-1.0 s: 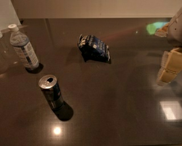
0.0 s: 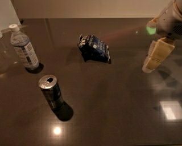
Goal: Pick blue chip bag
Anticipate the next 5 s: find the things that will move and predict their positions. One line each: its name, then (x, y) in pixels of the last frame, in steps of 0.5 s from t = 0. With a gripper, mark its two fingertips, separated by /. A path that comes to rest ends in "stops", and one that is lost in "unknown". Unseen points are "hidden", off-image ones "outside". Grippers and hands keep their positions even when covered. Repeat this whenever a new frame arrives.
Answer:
blue chip bag: (94, 48) (94, 48) (94, 48) (94, 48) (94, 48) (94, 48) (94, 48) (95, 47) (99, 44) (106, 39) (111, 31)
robot gripper: (146, 71)/(148, 25) (131, 63)/(138, 21) (118, 56)/(127, 18) (109, 56)/(118, 21) (101, 55)/(109, 23) (95, 55)/(102, 27) (93, 54)/(98, 35) (94, 52)/(96, 39) (99, 47)/(101, 40) (108, 42)/(109, 35) (114, 35)/(114, 28)

